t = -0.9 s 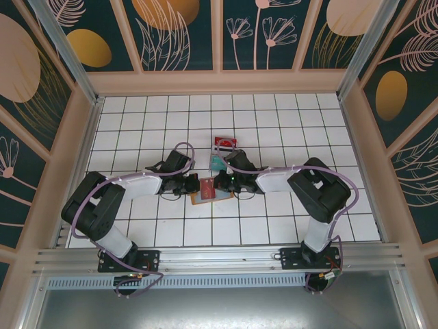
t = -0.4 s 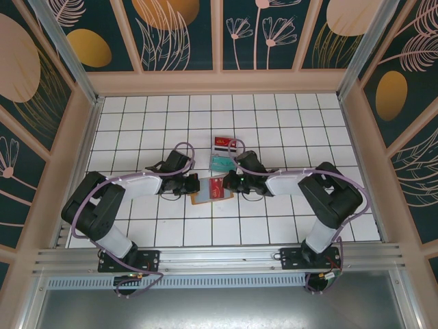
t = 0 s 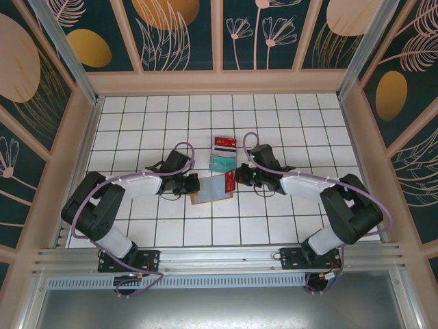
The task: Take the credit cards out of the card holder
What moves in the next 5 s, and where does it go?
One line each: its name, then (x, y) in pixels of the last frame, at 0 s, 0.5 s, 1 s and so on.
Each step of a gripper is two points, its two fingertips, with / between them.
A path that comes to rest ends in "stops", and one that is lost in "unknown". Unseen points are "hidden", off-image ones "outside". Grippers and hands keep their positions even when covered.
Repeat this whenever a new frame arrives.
red credit card: (230, 181) (225, 161) (220, 142) hidden hidden hidden hidden (223, 144) stops
robot's left gripper: (197, 187)/(198, 187) (187, 177)/(199, 175) (175, 168)/(196, 163) (173, 168)/(194, 163) (172, 170)/(193, 165) (172, 171)/(192, 166) (172, 171)/(193, 166) (172, 171)/(193, 166) (172, 172)/(192, 167) (154, 164)/(177, 157) (123, 160)/(148, 151)
robot's right gripper: (235, 176)/(235, 176) (235, 151)/(235, 151) (225, 141)/(225, 141) (223, 141)/(223, 141) (223, 143)/(223, 143) (227, 138)/(229, 133) (223, 144)/(227, 137) (228, 144)/(232, 137) (232, 139)/(238, 132) (251, 130)/(264, 126) (299, 149)/(323, 157)

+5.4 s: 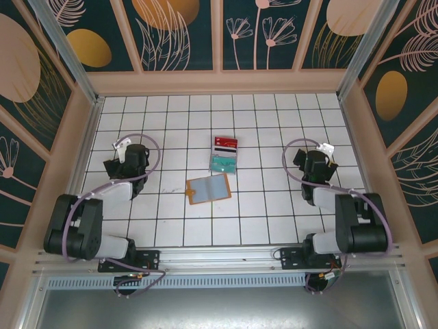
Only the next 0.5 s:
robot's left gripper: (111, 160)/(134, 152) (106, 152)/(129, 143)
robot's right gripper: (306, 152)/(328, 161) (300, 145)/(323, 151)

